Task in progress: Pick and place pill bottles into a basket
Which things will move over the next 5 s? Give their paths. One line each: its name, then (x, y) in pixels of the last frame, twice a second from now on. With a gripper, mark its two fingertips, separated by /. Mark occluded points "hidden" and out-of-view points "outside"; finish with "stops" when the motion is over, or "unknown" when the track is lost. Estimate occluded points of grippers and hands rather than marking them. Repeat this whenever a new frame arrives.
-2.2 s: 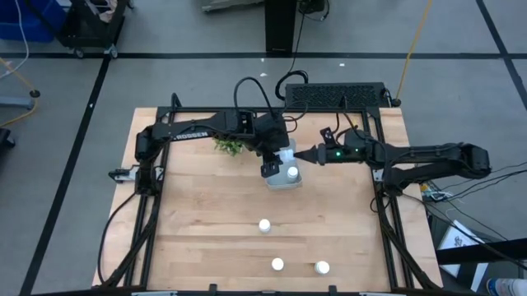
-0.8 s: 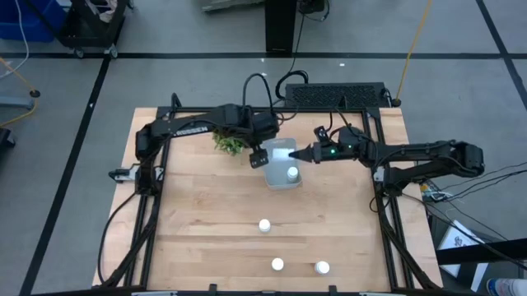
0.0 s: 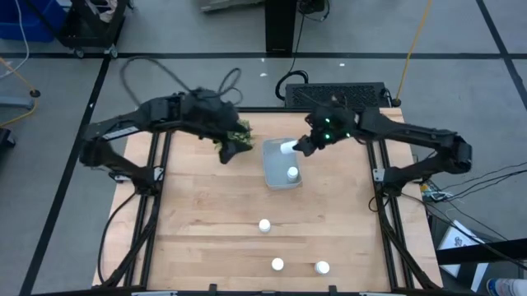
white pill bottle: (290, 147) hidden hidden hidden hidden hidden hidden hidden hidden hidden (287, 162)
robot's left gripper: (248, 132)/(252, 148) (231, 130)/(234, 142) (230, 129)/(232, 140) (230, 130)/(232, 141) (229, 130)/(232, 142) (229, 130)/(232, 142) (228, 131)/(232, 143) (228, 130)/(232, 142) (231, 134)/(236, 144) (248, 164)/(252, 175) (258, 188)/(262, 202)
robot's right gripper: (294, 146)/(298, 144) (287, 149)/(292, 145) (289, 156)/(293, 150) (289, 159)/(292, 152) (290, 163)/(291, 156) (289, 165)/(291, 158) (288, 166)/(291, 156) (289, 162)/(292, 150) (283, 148)/(290, 136) (285, 132)/(293, 122) (285, 151)/(288, 138)

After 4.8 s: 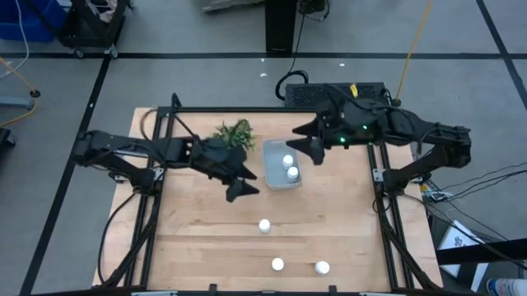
white pill bottle: (264, 226) (264, 226) (264, 226) (264, 226) (264, 226) (264, 226) (264, 226) (264, 226) (266, 221) (269, 209) (274, 197)
robot's left gripper: (257, 180)/(259, 192) (259, 201)/(261, 218) (262, 204)/(263, 221) (265, 211)/(264, 229) (266, 215)/(266, 233) (268, 217)/(267, 234) (267, 219)/(266, 236) (267, 221)/(267, 234) (267, 220)/(268, 230) (268, 205)/(269, 215) (270, 182)/(271, 187)
robot's right gripper: (287, 143)/(292, 131) (292, 158)/(292, 143) (302, 162)/(300, 150) (327, 161)/(318, 149) stops

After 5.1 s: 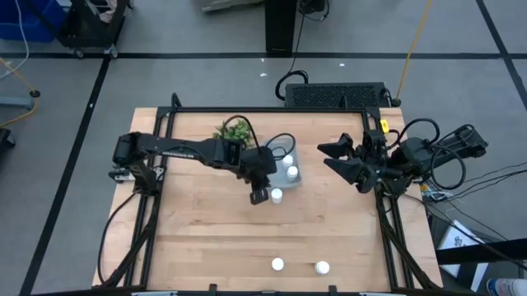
white pill bottle: (276, 195) (277, 196) (279, 196) (277, 195) hidden hidden (283, 189) (289, 172) (300, 165) stops
robot's left gripper: (270, 183)/(270, 186) (270, 191)/(272, 202) (271, 195)/(280, 210) (273, 189)/(285, 199) (275, 191)/(284, 199) (276, 198)/(282, 204) (279, 183)/(284, 189) (286, 164)/(290, 169) (294, 160)/(298, 164) (294, 164)/(298, 168) (291, 165)/(295, 169)
robot's right gripper: (325, 160)/(319, 147) (316, 164)/(313, 152) (315, 165)/(313, 153) (314, 166)/(312, 154) (314, 166)/(312, 154) (313, 167)/(311, 156) (313, 192)/(309, 186) (316, 185)/(311, 183) (307, 177)/(300, 174) (305, 173)/(298, 170) (304, 172)/(300, 170)

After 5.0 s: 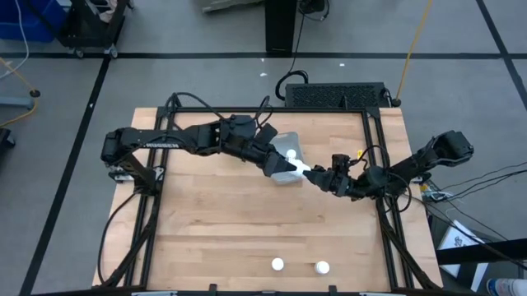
white pill bottle: (299, 169) (296, 163) (295, 155) hidden hidden hidden hidden hidden hidden hidden hidden
robot's left gripper: (291, 165)/(295, 169) (259, 147)/(265, 154) (233, 153)/(241, 163) (232, 151)/(242, 162) stops
robot's right gripper: (304, 172)/(300, 170) (304, 166)/(302, 163) (297, 155)/(300, 152) (285, 146)/(290, 142) (283, 139)/(288, 135) (280, 144)/(284, 139) (278, 144)/(282, 138) (278, 147)/(282, 141) (281, 152)/(284, 147) stops

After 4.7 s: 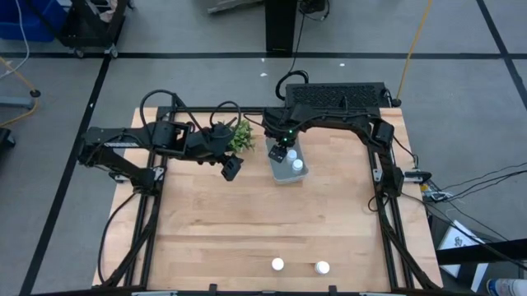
robot's left gripper: (234, 149)/(244, 160) (234, 149)/(244, 160) (234, 149)/(243, 161) (264, 185)/(266, 199) (280, 218)/(280, 233) (285, 253)/(285, 267) (282, 261)/(284, 275) (280, 250)/(284, 268) (280, 251)/(284, 272) (278, 253)/(283, 275) (275, 257)/(279, 278)
robot's right gripper: (278, 154)/(283, 146) (279, 153)/(284, 144) (280, 147)/(286, 139) (292, 145)/(299, 138) (313, 160)/(318, 153) (314, 190)/(312, 183) (321, 203)/(318, 195) stops

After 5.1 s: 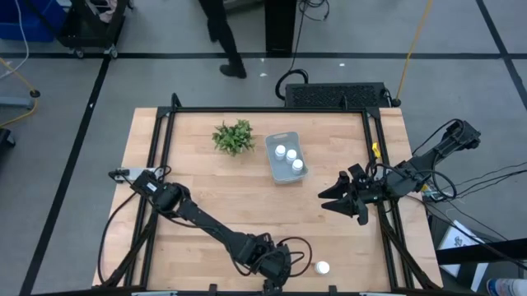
robot's left gripper: (275, 257)/(280, 279) (277, 255)/(282, 273) (281, 262)/(283, 272) (278, 260)/(283, 279) (275, 262)/(278, 277) (277, 261)/(280, 271) (279, 254)/(282, 263) (279, 230)/(282, 239) (275, 202)/(279, 210) (273, 164)/(277, 172) (277, 151)/(282, 159)
robot's right gripper: (322, 205)/(319, 196) (322, 205)/(319, 196) (322, 205)/(319, 197) (322, 205)/(319, 197) (322, 205)/(319, 196) (322, 205)/(319, 196) (322, 205)/(319, 196) (322, 206)/(319, 196) (333, 193)/(329, 183) stops

